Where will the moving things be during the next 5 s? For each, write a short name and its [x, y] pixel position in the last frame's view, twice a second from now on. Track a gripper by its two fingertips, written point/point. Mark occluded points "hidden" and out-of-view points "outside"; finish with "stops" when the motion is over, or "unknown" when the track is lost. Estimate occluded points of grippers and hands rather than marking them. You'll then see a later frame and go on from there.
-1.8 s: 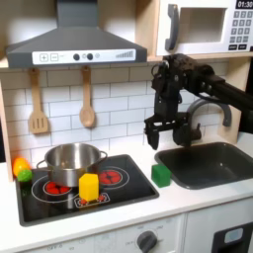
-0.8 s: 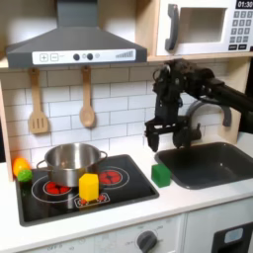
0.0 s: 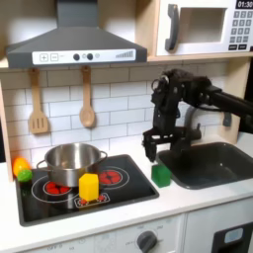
green cube: [161, 176] [161, 176] [161, 176] [161, 176] [161, 176] [161, 176] [161, 176] [159, 176] [159, 176] [155, 172] [151, 166]
gripper: [152, 159]/[171, 155] [152, 170]/[170, 167] [155, 174]/[174, 170] [155, 172]/[173, 168] [154, 173]/[171, 169] [153, 176]/[170, 171] [150, 179]/[167, 174] [151, 178]/[164, 175] [154, 177]/[162, 175] [153, 176]/[161, 174] [145, 167]/[154, 165]

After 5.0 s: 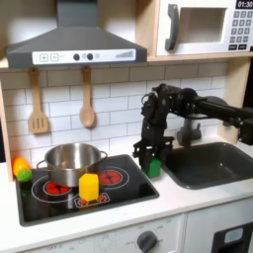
green cube: [151, 166] [140, 168] [131, 168] [129, 166] [126, 163] stops
gripper: [145, 167]/[154, 165] [135, 169]/[143, 166] [125, 168]/[133, 165] [122, 166]/[131, 164] [119, 163]/[126, 161] [115, 167]/[129, 162] [114, 169]/[129, 163] [115, 164]/[131, 159] [114, 157]/[130, 151] [110, 157]/[127, 150] [109, 157]/[126, 150]

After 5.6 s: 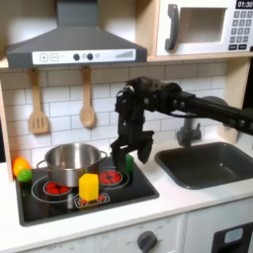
gripper: [121, 168]/[139, 160] [128, 176]/[146, 168] [108, 180]/[126, 171] [92, 181]/[110, 172] [82, 181]/[100, 171] [78, 180]/[96, 171] [79, 182]/[97, 173] [79, 183]/[96, 175] [80, 186]/[98, 178] [80, 191]/[97, 182] [81, 188]/[94, 182]

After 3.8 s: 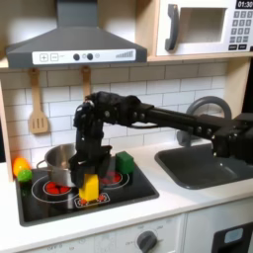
yellow hexagonal block: [89, 187] [89, 187] [89, 187] [89, 187] [88, 183] [88, 180] [93, 182] [99, 183] [109, 183] [118, 184] [124, 184]
gripper: [79, 184]/[97, 176] [81, 190]/[98, 181] [81, 188]/[94, 182] [81, 188]/[94, 182] [81, 187]/[94, 180] [80, 180]/[93, 173] [85, 181]/[98, 174] [92, 184]/[105, 177] [101, 184]/[114, 178] [110, 185]/[124, 179] [119, 186]/[133, 180]

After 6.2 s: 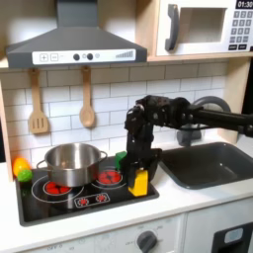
yellow hexagonal block: [138, 183] [140, 184] [142, 185] [143, 185] [142, 183] [142, 182] stops
gripper: [131, 184]/[144, 178] [135, 185]/[148, 180] [135, 186]/[148, 181] [137, 186]/[149, 181] [135, 183]/[148, 178] [133, 183]/[148, 178] [133, 185]/[150, 179] [132, 179]/[149, 173] [128, 172]/[145, 165] [123, 165]/[141, 158] [113, 166]/[130, 158]

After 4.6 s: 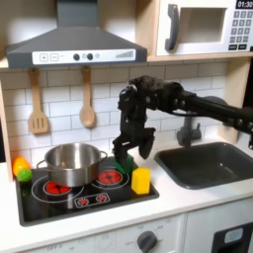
gripper: [122, 164]/[139, 156] [110, 166]/[128, 158] [104, 165]/[121, 157] [98, 159]/[115, 152] [88, 159]/[105, 151] [81, 160]/[98, 152] [76, 161]/[93, 153] [71, 162]/[87, 155] [65, 163]/[82, 155] [62, 169]/[79, 161] [67, 177]/[84, 169]

